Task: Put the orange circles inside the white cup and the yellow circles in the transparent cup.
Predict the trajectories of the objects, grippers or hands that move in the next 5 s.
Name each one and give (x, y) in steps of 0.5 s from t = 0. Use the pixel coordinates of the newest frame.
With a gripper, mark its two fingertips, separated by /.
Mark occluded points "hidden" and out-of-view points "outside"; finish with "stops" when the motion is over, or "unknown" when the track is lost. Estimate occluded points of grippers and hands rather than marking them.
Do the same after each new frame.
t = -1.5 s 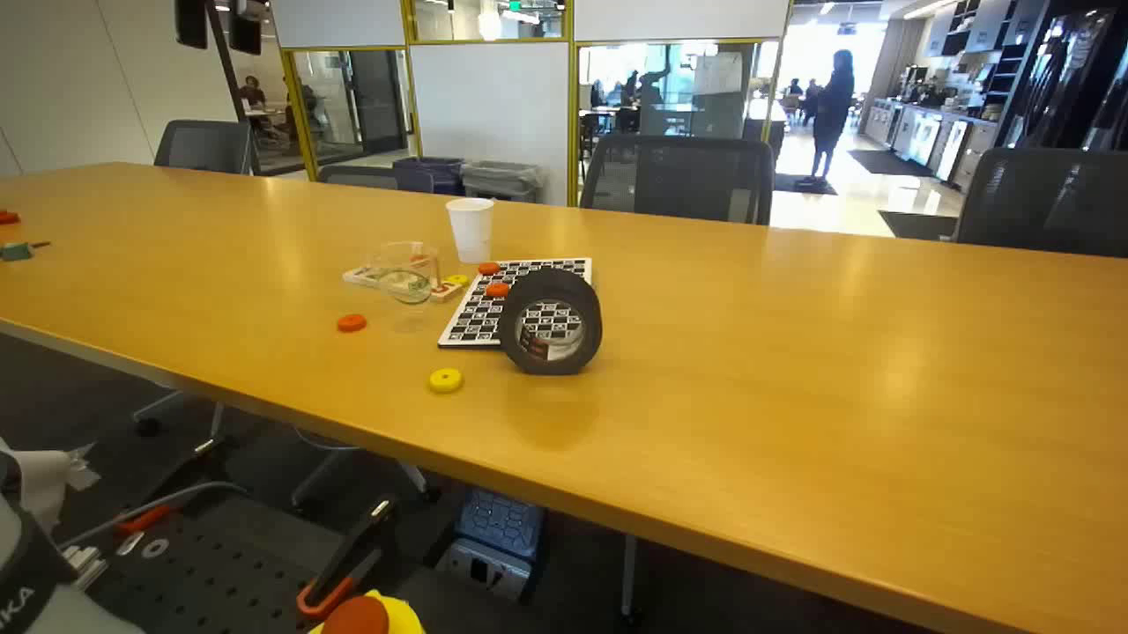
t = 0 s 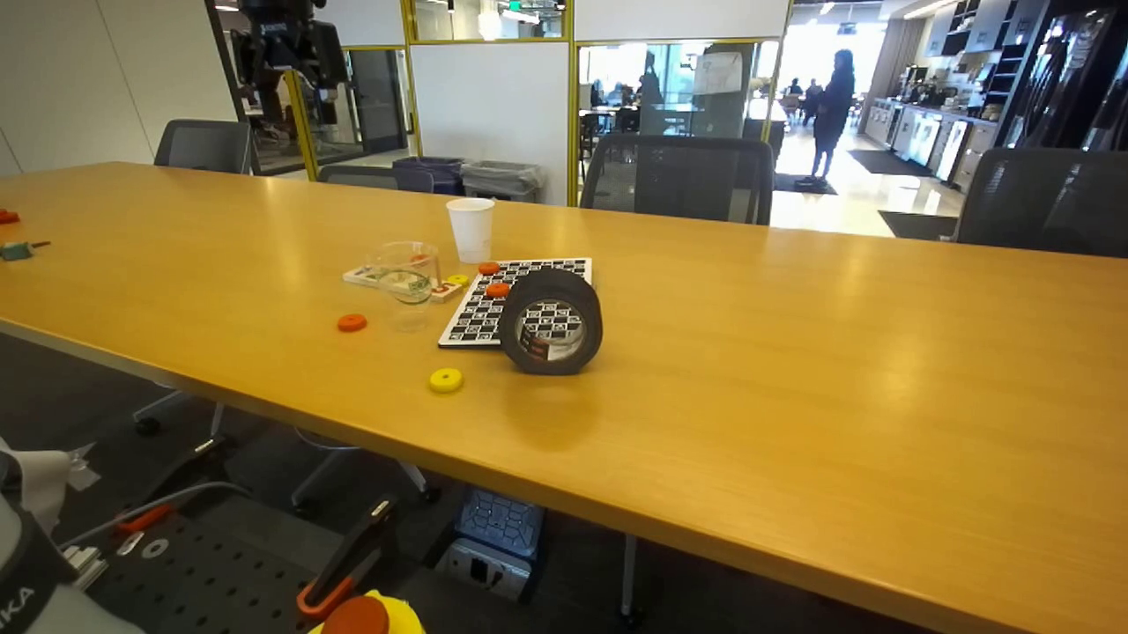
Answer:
gripper: (330, 124)/(281, 125) (365, 163)/(323, 158) (385, 194)/(349, 189) (406, 222)/(373, 217) (427, 239)/(396, 233) (434, 254)/(404, 246) (433, 257)/(405, 248) (435, 258)/(408, 248) (436, 261)/(408, 250) (432, 265)/(418, 259) (423, 257)/(410, 253)

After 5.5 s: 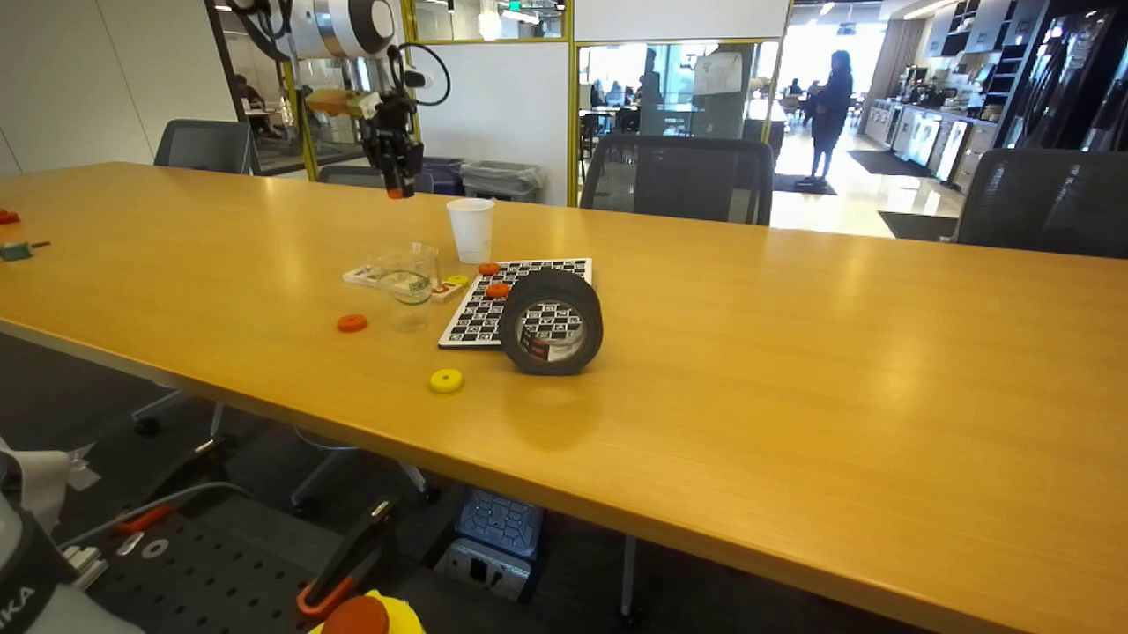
orange ring: (397, 192) (430, 171) (460, 188) hidden hidden hidden hidden hidden hidden hidden hidden
gripper: (410, 195)/(395, 193) (443, 171)/(428, 169) (481, 199)/(466, 198) (493, 200)/(467, 198) (499, 178)/(464, 176) (511, 196)/(464, 198) (502, 239)/(454, 240) (505, 262)/(458, 262) (508, 265)/(462, 265) stops

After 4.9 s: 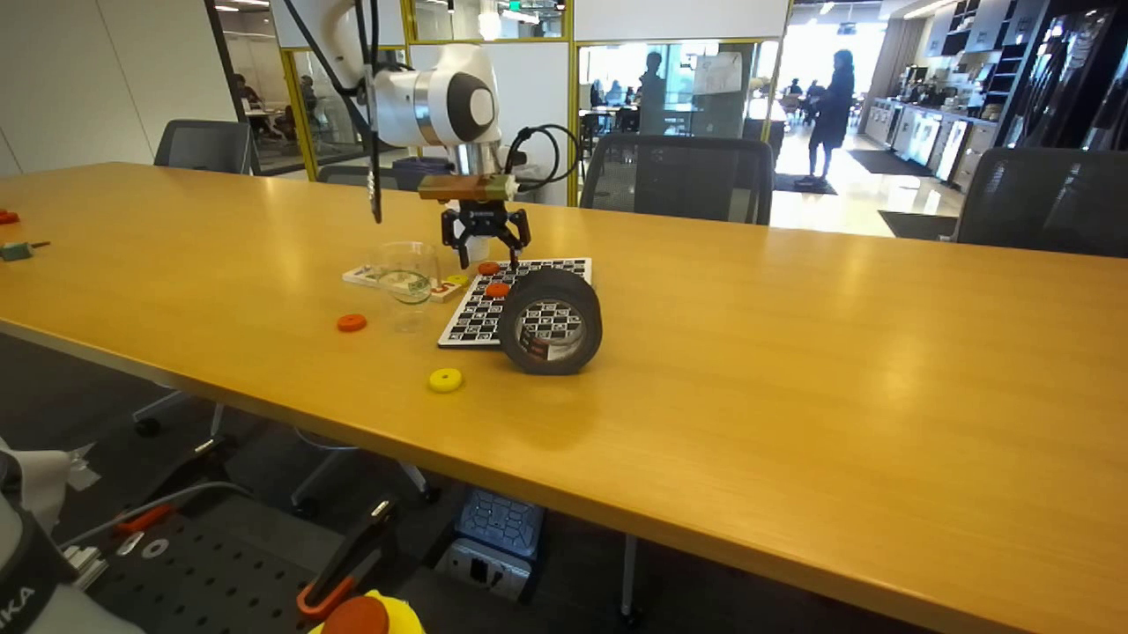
orange ring: (488, 268) (488, 268) (488, 268) (484, 269) (472, 233) (454, 193) (459, 191) (471, 201) hidden hidden hidden
gripper: (513, 269)/(467, 269) (515, 270)/(470, 270) (512, 272)/(472, 271) (498, 273)/(478, 273) (487, 242)/(467, 242) (462, 185)/(441, 186) (470, 195)/(451, 196) (487, 201)/(468, 202) (492, 193)/(457, 195) (504, 172)/(461, 176) (507, 211)/(467, 210)

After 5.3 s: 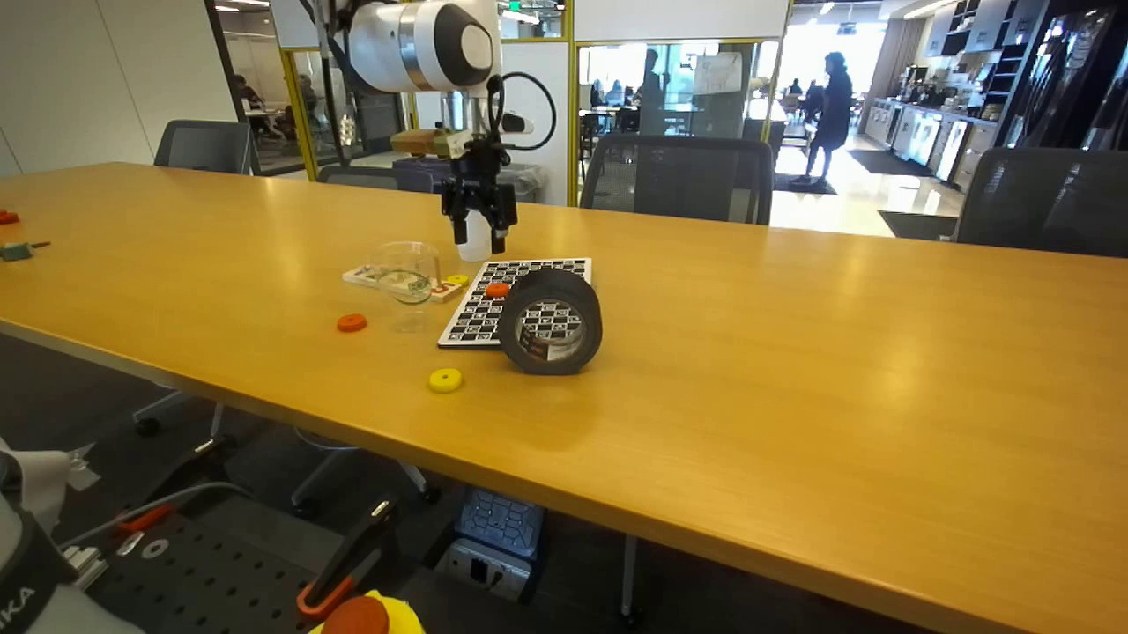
orange ring: (497, 289) (497, 289) (497, 289) (497, 289) (497, 289) (501, 270) (505, 232) (469, 200) (454, 189) (459, 195) hidden
gripper: (498, 254)/(463, 246) (493, 291)/(465, 275) (499, 298)/(473, 281) (503, 300)/(478, 282) (504, 303)/(487, 290) (506, 294)/(495, 286) (514, 235)/(501, 231) (477, 203)/(463, 199) (459, 195)/(445, 192) (468, 197)/(452, 194) (481, 196)/(449, 191)

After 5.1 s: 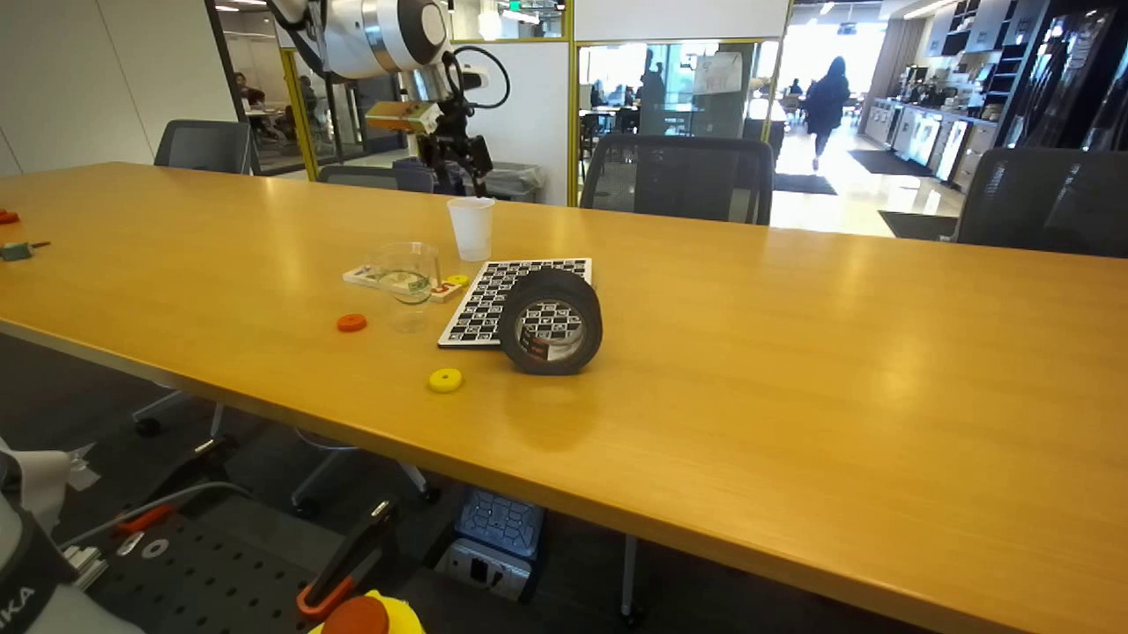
yellow ring: (457, 280) (457, 280) (457, 280) (457, 280) (457, 280) (457, 280) (457, 280) (457, 280) (453, 277) (454, 253) (431, 208)
gripper: (481, 196)/(448, 191) (465, 208)/(428, 202) (458, 251)/(417, 240) (460, 276)/(419, 264) (462, 280)/(423, 267) (464, 281)/(429, 267) (466, 284)/(433, 270) (465, 286)/(437, 273) (462, 284)/(448, 277) (471, 259)/(456, 255) (447, 206)/(430, 204)

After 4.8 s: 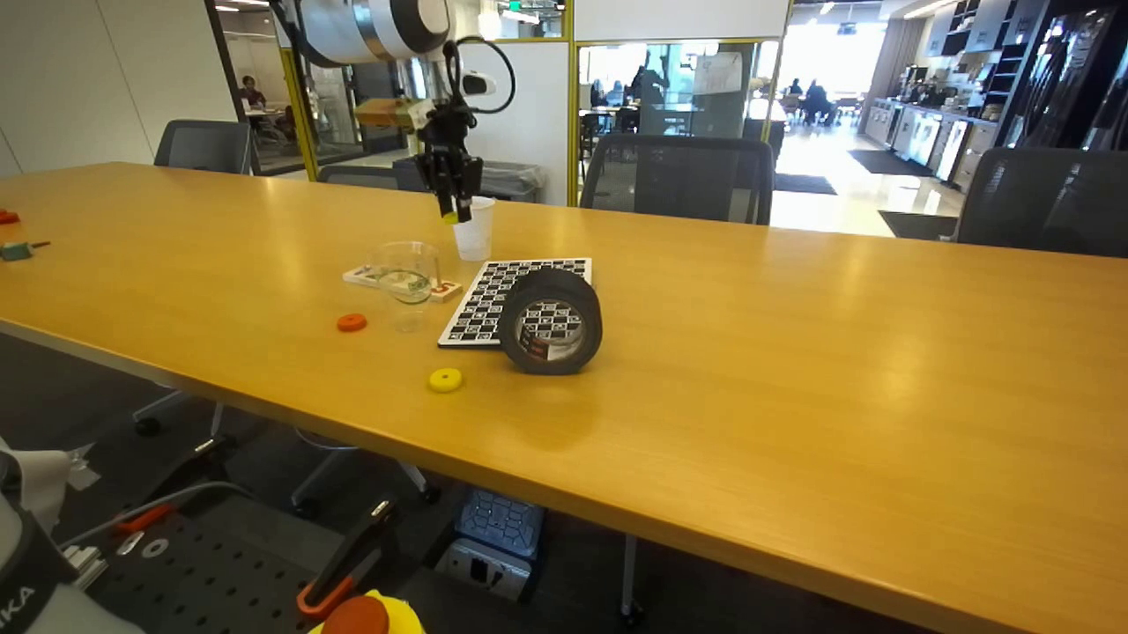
yellow ring: (453, 217) (400, 199) (379, 225) (388, 252) (413, 307) (414, 322) stops
gripper: (465, 221)/(450, 218) (415, 202)/(396, 200) (395, 232)/(375, 228) (402, 256)/(382, 251) (416, 256)/(381, 247) (420, 243)/(381, 231) (400, 275)/(377, 258) (425, 321)/(394, 301) (460, 351)/(420, 328) (465, 379)/(425, 354) (471, 386)/(431, 359)

